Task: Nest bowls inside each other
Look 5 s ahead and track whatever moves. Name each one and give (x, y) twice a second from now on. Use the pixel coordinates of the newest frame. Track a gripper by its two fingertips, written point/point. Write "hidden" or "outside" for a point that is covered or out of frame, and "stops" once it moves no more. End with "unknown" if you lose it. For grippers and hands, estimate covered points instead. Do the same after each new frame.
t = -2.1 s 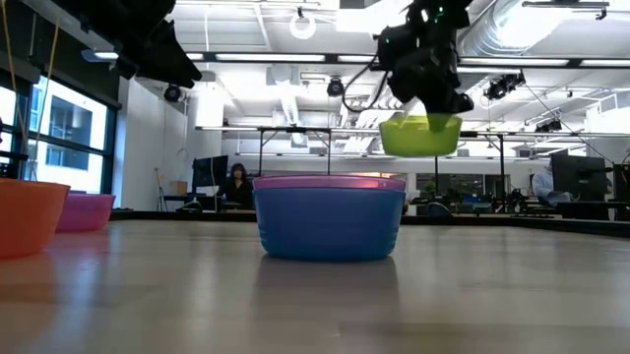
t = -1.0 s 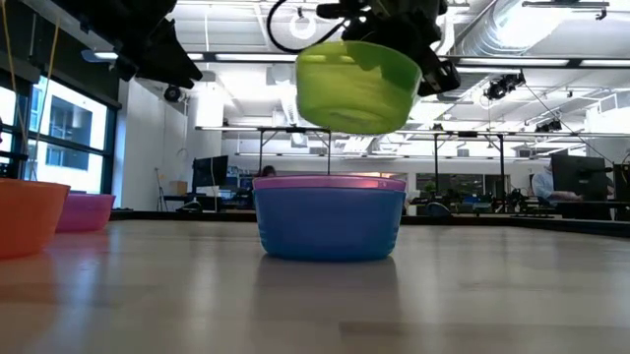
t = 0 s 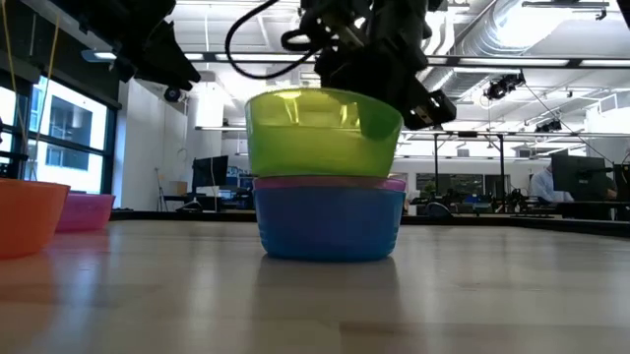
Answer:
blue bowl: (329, 224) (329, 225) (343, 225) (354, 223) stops
pink bowl: (329, 211) (329, 211) (343, 211) (354, 211) stops
green bowl: (323, 133) (334, 159) (346, 174) (353, 196) (354, 199) stops
robot's right gripper: (373, 149)/(373, 149) (380, 166)/(380, 166) (390, 171)/(390, 171) (393, 177)/(393, 177) (390, 176)/(394, 178) (383, 161)/(393, 164) (384, 173)/(393, 175) (378, 191)/(386, 193) (380, 212)/(388, 213) (386, 212)/(387, 212) (377, 184)/(377, 184)

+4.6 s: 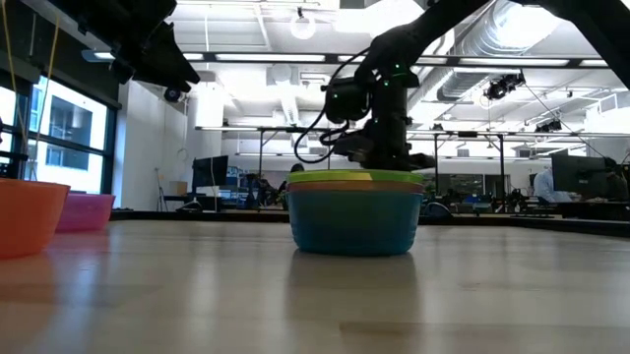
blue bowl: (354, 223) (354, 223) (354, 223) (354, 223) (354, 223) (354, 223) (354, 223) (354, 223) (370, 224) (351, 222) (346, 221)
pink bowl: (354, 211) (354, 211) (354, 211) (354, 211) (354, 211) (354, 211) (354, 211) (354, 211) (370, 212) (351, 211) (346, 211)
green bowl: (354, 202) (354, 202) (354, 202) (354, 202) (354, 202) (354, 202) (354, 202) (354, 202) (370, 201) (351, 202) (346, 202)
pale yellow bowl: hidden hidden (346, 132) (347, 111) (354, 115) (348, 139) (338, 142) (344, 141) (368, 182) (351, 192) (346, 188)
robot's right gripper: (386, 210)/(386, 210) (376, 174)/(376, 174) (370, 133)/(370, 133) (373, 119)/(373, 119) (373, 114)/(373, 114) (376, 143)/(376, 143) (367, 144)/(367, 144) (372, 143)/(372, 143) (394, 174)/(394, 174) (379, 178)/(379, 178) (374, 180)/(374, 180)

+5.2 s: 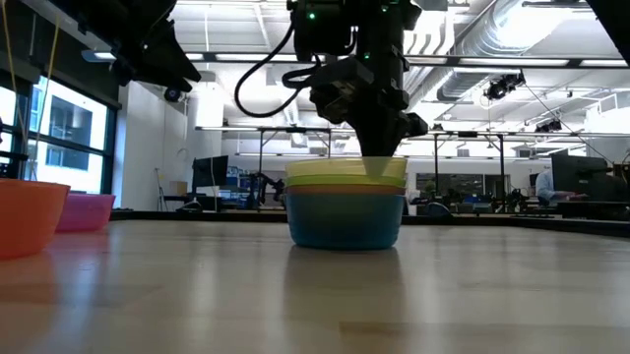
blue bowl: (345, 221) (346, 217) (342, 217) (333, 220) stops
pink bowl: (345, 211) (347, 207) (343, 207) (333, 211) stops
green bowl: (345, 203) (348, 197) (344, 197) (333, 203) stops
pale yellow bowl: (345, 187) (349, 183) (344, 185) (333, 194) stops
robot's left gripper: (193, 89)/(201, 80) (192, 89)/(201, 80) (192, 89)/(200, 80) (192, 89)/(200, 81) (188, 94)/(196, 87) (166, 116)/(169, 117) (134, 137)/(137, 134) (118, 136)/(107, 134) (120, 162)/(103, 160) (133, 183)/(118, 180) (115, 188)/(100, 186)
robot's right gripper: (375, 178)/(375, 178) (377, 177)/(377, 177) (382, 199)/(382, 199) (361, 179)/(364, 180) (366, 174)/(379, 178) (332, 72)/(341, 82) (346, 20)/(350, 34) (354, 20)/(354, 33) outside/(358, 11) outside outside

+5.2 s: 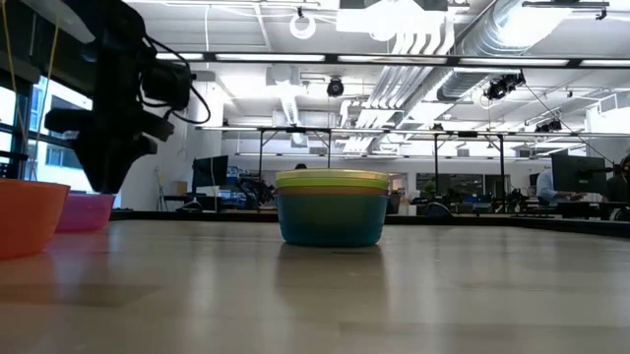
pink bowl: (75, 212) (81, 212) (98, 210) (145, 173) (198, 154) (256, 138) (315, 123) (325, 118) (334, 121) (331, 147) (321, 170)
robot's left gripper: (113, 195)/(98, 194) (103, 204)/(97, 204) (114, 197)/(114, 197) (154, 168)/(154, 168) (194, 160)/(194, 160) (273, 132)/(273, 132) (308, 134)/(308, 134) (314, 130)/(314, 130) (321, 129)/(321, 129) (316, 154)/(316, 154) (310, 164)/(310, 164)

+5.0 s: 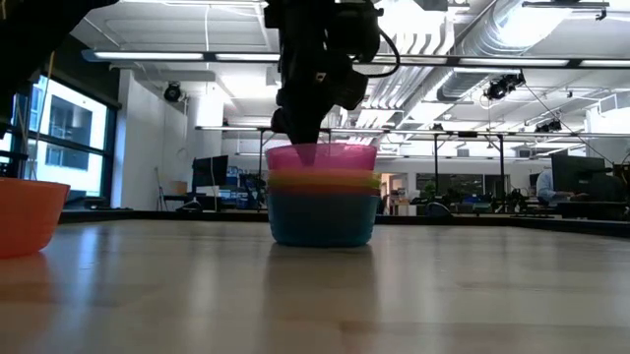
pink bowl: (321, 170) (321, 186) stops
robot's left gripper: (310, 164)/(310, 164) (309, 165)/(312, 162) (303, 159)/(308, 151) (273, 111)/(263, 99) (230, 103)/(207, 85) (158, 140)/(126, 119) (132, 136)/(105, 118) (111, 157)/(78, 140) (111, 165)/(81, 148) (125, 133)/(103, 116) (72, 155)/(40, 140)

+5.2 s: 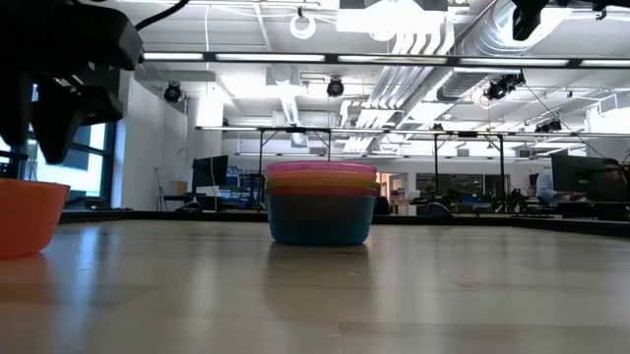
orange bowl: (10, 217) (6, 218) (3, 218) (19, 193) (64, 129) (131, 83) (209, 67) (284, 92) (325, 118) (331, 133) (326, 151)
robot's left gripper: (54, 162)/(16, 145) (43, 177)/(12, 165) (26, 209)/outside outside (108, 152)/(108, 152) (185, 98)/(185, 98) (213, 88)/(213, 88) (290, 101)/(290, 101) (317, 134)/(317, 134) (321, 136)/(321, 136) (321, 160)/(321, 160)
robot's right gripper: outside outside outside outside outside/(482, 2) (489, 32)/(479, 48) (500, 34)/(488, 50) (501, 41)/(489, 57) (504, 45)/(490, 62) stops

